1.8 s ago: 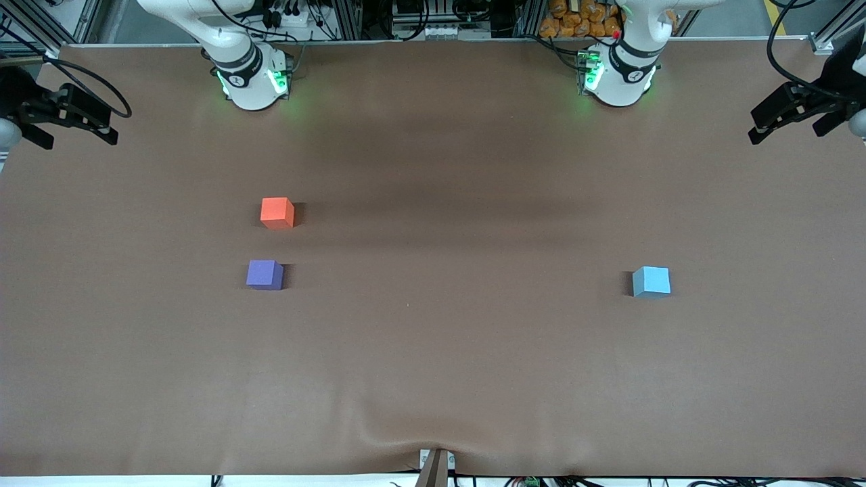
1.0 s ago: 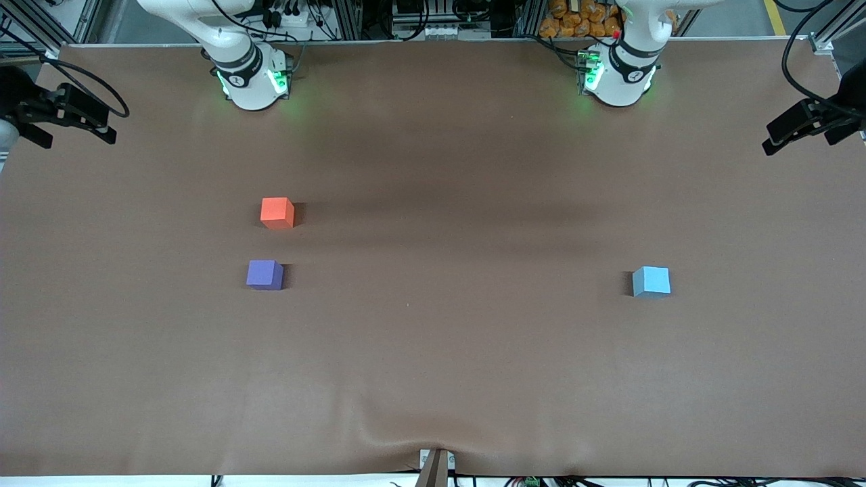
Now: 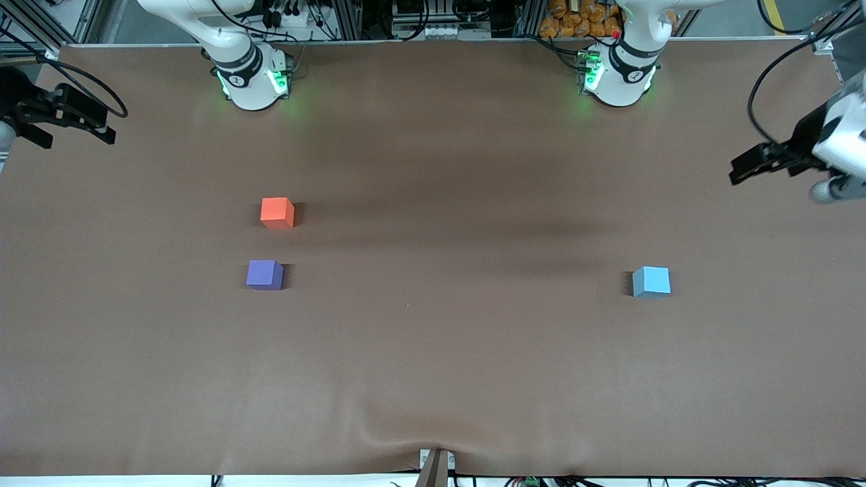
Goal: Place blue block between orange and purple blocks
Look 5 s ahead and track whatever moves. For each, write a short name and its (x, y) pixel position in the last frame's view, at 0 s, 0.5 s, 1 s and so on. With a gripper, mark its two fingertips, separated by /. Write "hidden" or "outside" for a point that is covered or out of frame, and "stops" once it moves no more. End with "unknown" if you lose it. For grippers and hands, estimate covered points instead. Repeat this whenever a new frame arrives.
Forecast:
light blue block: (651, 281) (651, 281) (651, 281) (651, 281) (651, 281) (651, 281) (618, 283) (586, 285) (555, 287) hidden (399, 231)
robot's left gripper: (732, 183)/(784, 174) (691, 227)/(735, 219) (660, 249)/(698, 244) (645, 268)/(681, 265) (641, 277)/(677, 275) (641, 281)/(669, 280) (640, 285)/(660, 284) (615, 294)/(636, 295) (540, 278)/(563, 284) (432, 236)/(453, 241) (388, 225)/(408, 227)

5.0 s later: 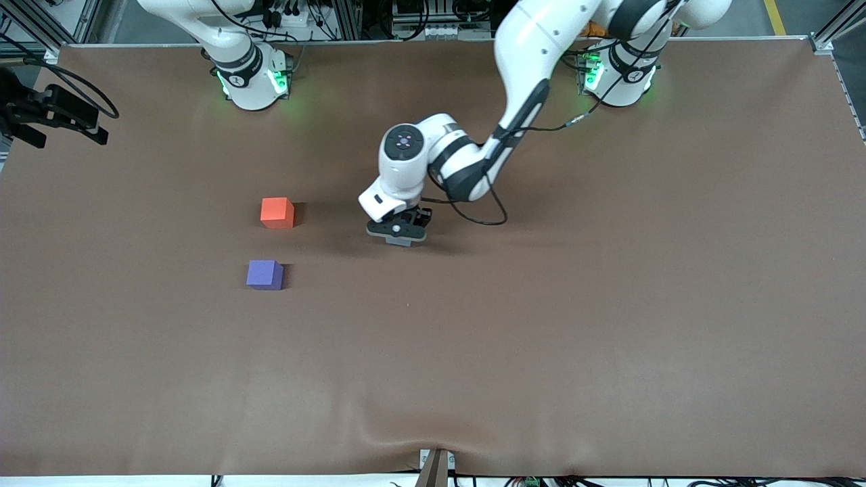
light blue block: (399, 231) (391, 229) (384, 227) (384, 227) (384, 227) (384, 227) (384, 227) (384, 227) (384, 227) (358, 229) (289, 233)
robot's left gripper: (388, 225)/(408, 227) (374, 222)/(395, 224) (358, 225)/(395, 226) (480, 242)/(528, 228) (672, 230)/(724, 214) (732, 233)/(786, 220) (736, 219)/(789, 207) (736, 209)/(790, 198) (743, 196)/(798, 185) stops
robot's right gripper: (47, 142)/(105, 139) (51, 144)/(108, 141) (81, 169)/(134, 165) (149, 209)/(198, 201) (253, 222)/(295, 222) (333, 219)/(372, 221) (356, 225)/(392, 228) (362, 225)/(398, 228) (370, 226)/(398, 229) (357, 223)/(379, 226) (267, 234)/(290, 234)

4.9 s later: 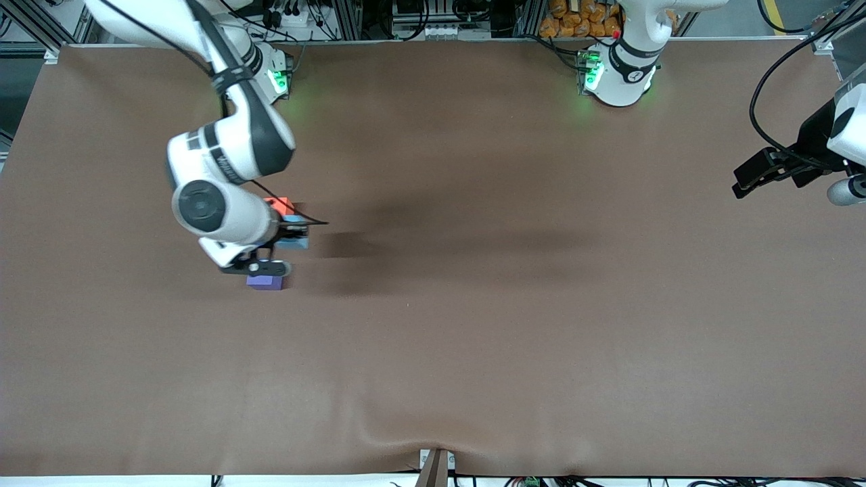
light blue block: (292, 233) (271, 234) stops
robot's left gripper: (738, 194)/(793, 183) (743, 195)/(797, 182) (744, 196)/(797, 182) (745, 196)/(798, 182) (747, 195)/(801, 182) (727, 187)/(783, 178) (713, 186)/(769, 179) (710, 190)/(765, 183) stops
robot's right gripper: (277, 233)/(299, 234) (256, 234)/(276, 236) (257, 234)/(277, 236) (255, 236)/(275, 238) (255, 238)/(275, 240) (258, 238)/(277, 240) (258, 238)/(277, 240) (259, 241)/(278, 242) (250, 237)/(283, 240) (223, 242)/(264, 244) (159, 222)/(209, 225)

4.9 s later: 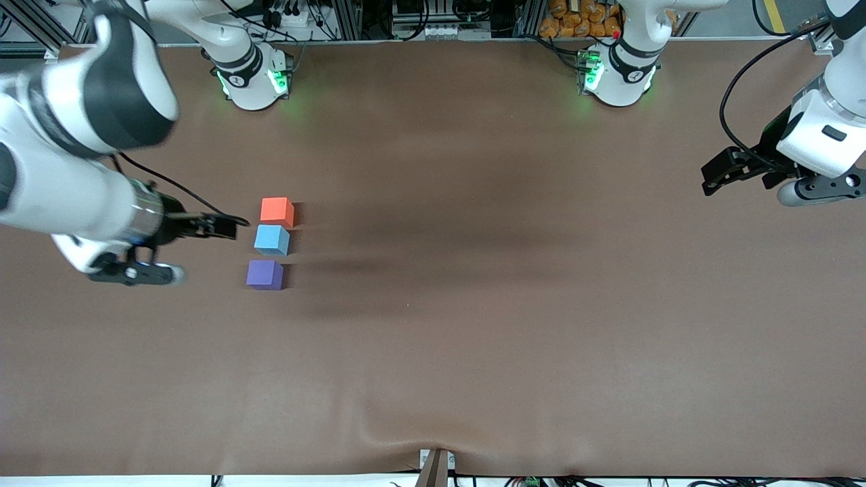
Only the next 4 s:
robot's right gripper: (183, 231)/(230, 233) (102, 183)/(158, 181) (69, 145)/(128, 144) (63, 148)/(122, 146) (46, 148)/(107, 142) (38, 148)/(100, 143) stops

